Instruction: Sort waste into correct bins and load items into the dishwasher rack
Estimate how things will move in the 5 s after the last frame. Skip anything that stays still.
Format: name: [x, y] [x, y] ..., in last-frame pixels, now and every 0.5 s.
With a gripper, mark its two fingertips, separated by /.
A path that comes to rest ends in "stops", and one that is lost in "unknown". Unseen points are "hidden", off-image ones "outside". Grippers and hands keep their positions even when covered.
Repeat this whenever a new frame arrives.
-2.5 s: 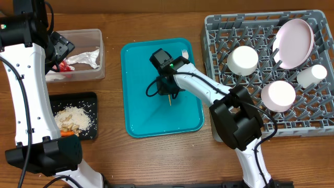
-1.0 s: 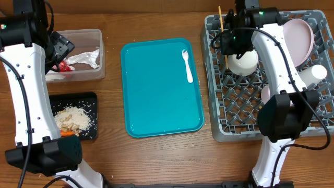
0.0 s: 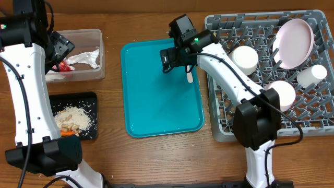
white plastic fork: [187, 66] [182, 69] [175, 72] [169, 75] [135, 111] [134, 114] [136, 115] [139, 115] [144, 115] [164, 102] [203, 72]
robot's right gripper: [165, 62]/[188, 58] [169, 70]/[190, 67] [172, 75]/[185, 73] [172, 80]/[172, 80] [166, 80]/[174, 80] [128, 107]/[151, 102] [127, 107]/[147, 104] [138, 109]/[144, 108] [143, 113]/[144, 113] [164, 99]/[165, 99] [234, 38]/[234, 38]

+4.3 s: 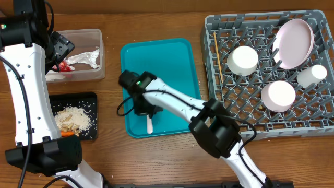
white plastic fork: [148, 114] [187, 84] [226, 54] [220, 60] [217, 64] stops
robot's right gripper: [149, 112]/[150, 112] [210, 48]/[210, 48] [224, 50]/[224, 50] [209, 58]/[231, 59] [233, 66]/[264, 70] [236, 114]/[263, 125] [234, 105]/[259, 117] [234, 111]/[257, 115] [243, 104]/[266, 106] [250, 104]/[277, 106] [250, 104]/[276, 106]

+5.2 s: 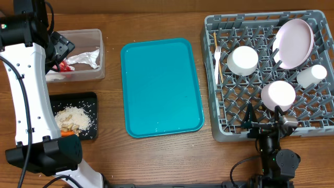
robot's left gripper: [44, 77]/[65, 53] [42, 77]/[64, 54] [73, 67]/[100, 55] [88, 105]/[114, 96] [86, 111]/[112, 105] [82, 111]/[111, 110] stops

